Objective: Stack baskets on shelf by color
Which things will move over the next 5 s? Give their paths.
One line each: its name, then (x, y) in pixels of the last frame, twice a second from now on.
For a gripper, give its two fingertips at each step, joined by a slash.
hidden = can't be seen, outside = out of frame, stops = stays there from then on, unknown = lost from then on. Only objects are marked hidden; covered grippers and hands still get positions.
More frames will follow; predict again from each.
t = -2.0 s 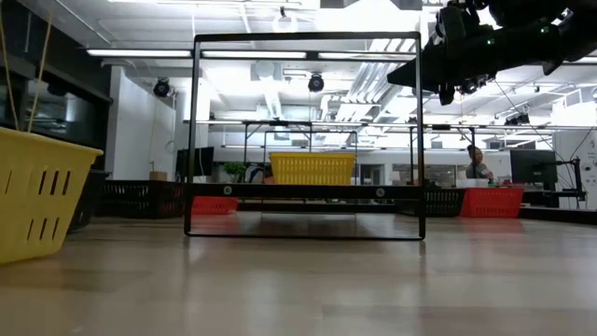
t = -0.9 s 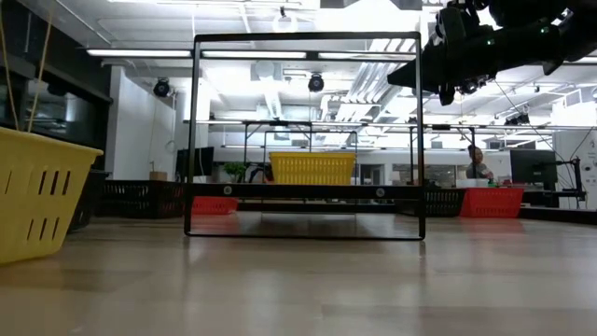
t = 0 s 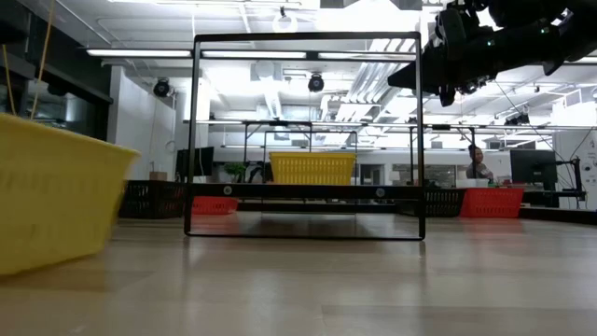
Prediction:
yellow plastic basket: (50, 194) (65, 191) hidden (290, 68) (307, 113) (315, 134) (314, 155) (314, 164) stops
robot's left gripper: outside outside outside (253, 107)/(253, 107) (271, 128)/(271, 128) (274, 131)/(273, 131) (280, 128)/(271, 133) (273, 105)/(261, 114) (272, 64)/(272, 64) (273, 125)/(273, 125) (277, 161)/(277, 161)

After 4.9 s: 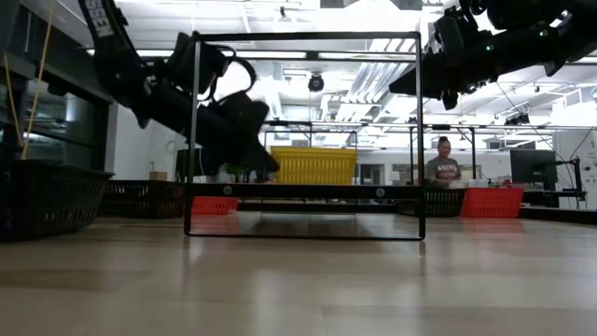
black plastic basket: (431, 202) (431, 202) (431, 202) (431, 202) (431, 202) (431, 202) (431, 202) (431, 195) (430, 179) (429, 162) (433, 124)
robot's left gripper: (276, 162)/(276, 162) (275, 156)/(275, 156) (276, 86)/(276, 86) (235, 48)/(235, 48) (229, 51)/(229, 51) stops
robot's right gripper: (390, 89)/(390, 89) (390, 89)/(390, 89) (390, 89)/(390, 89) (391, 93)/(391, 93) (423, 146)/(433, 145) (408, 162)/(419, 160) (407, 185)/(411, 182) (411, 190)/(412, 187) (413, 201)/(413, 199) (423, 179)/(423, 179) (451, 111)/(451, 111)

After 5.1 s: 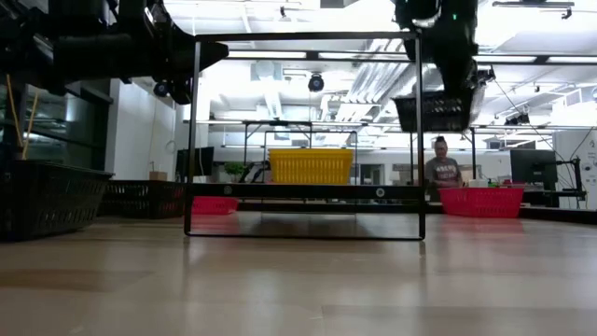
black plastic basket: (436, 110) (366, 143) (342, 149) (335, 153) (329, 159) (324, 165) stops
robot's left gripper: (229, 50)/(229, 50) (229, 49)/(229, 49) (229, 49)/(229, 49) (229, 46)/(229, 46) (229, 46)/(229, 46) (229, 46)/(229, 46) (229, 46)/(229, 46) (229, 46)/(229, 46) (230, 50)/(230, 50) (230, 50)/(230, 50) (231, 66)/(231, 66)
robot's right gripper: (451, 102)/(451, 102) (398, 143)/(398, 143) (375, 164)/(375, 164) (375, 171)/(375, 171) (367, 161)/(370, 164) (351, 130)/(366, 145) (387, 145)/(399, 154) (421, 162)/(423, 163) (457, 166)/(457, 166) (447, 144)/(447, 144) (441, 151)/(441, 151)

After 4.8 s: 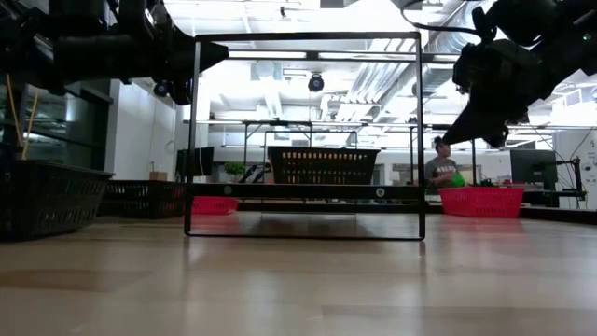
black plastic basket: (323, 166) (321, 166) (319, 166) (314, 166) (310, 166) stops
robot's left gripper: (230, 52)/(230, 52) (233, 97)/(233, 97) (245, 143)/(245, 143) (255, 154)/(255, 154) (253, 154)/(253, 154) (252, 152)/(252, 152) (232, 83)/(232, 83) (214, 84)/(214, 84) (214, 85)/(214, 85) (212, 119)/(221, 117) (147, 157)/(165, 160)
robot's right gripper: (445, 142)/(445, 142) (409, 167)/(409, 167) (379, 172)/(379, 172) (366, 164)/(366, 164) (364, 161)/(364, 161) (363, 149)/(363, 149) (401, 112)/(401, 112) (408, 103)/(408, 103) (408, 103)/(408, 103) (409, 105)/(409, 105) (412, 111)/(412, 111)

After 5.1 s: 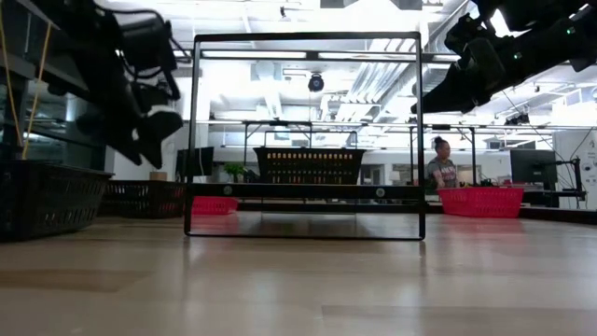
black plastic basket: (142, 199) (142, 199) (145, 198) (157, 181) (197, 101) (259, 67) (292, 92) (304, 111) (303, 129) (305, 150) (307, 162)
robot's left gripper: (138, 162)/(157, 165) (109, 181)/(130, 185) (112, 189)/(128, 191) (132, 172)/(133, 172) (178, 76)/(178, 76) (234, 74)/(234, 74) (248, 102)/(248, 102) (260, 100)/(260, 100) (258, 112)/(259, 112) (255, 114)/(261, 110) (248, 80)/(262, 75)

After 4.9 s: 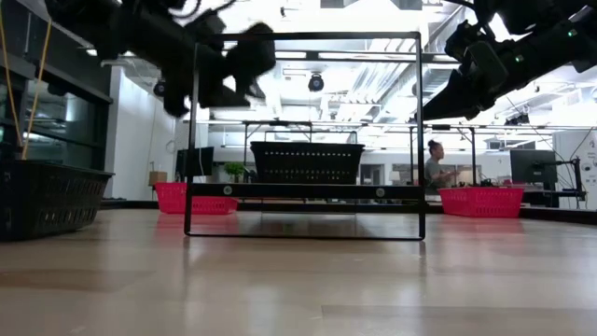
black plastic basket: (45, 200) (45, 200) (45, 200) (46, 200) (50, 200) (54, 200) (59, 200) (63, 200) (63, 200) (63, 172) (63, 149)
robot's left gripper: (249, 98)/(263, 92) (228, 57)/(232, 49) (145, 111)/(144, 94) (51, 130)/(60, 112) outside outside outside outside outside outside (66, 88)/(67, 88)
robot's right gripper: (415, 118)/(415, 118) (409, 104)/(409, 104) stops

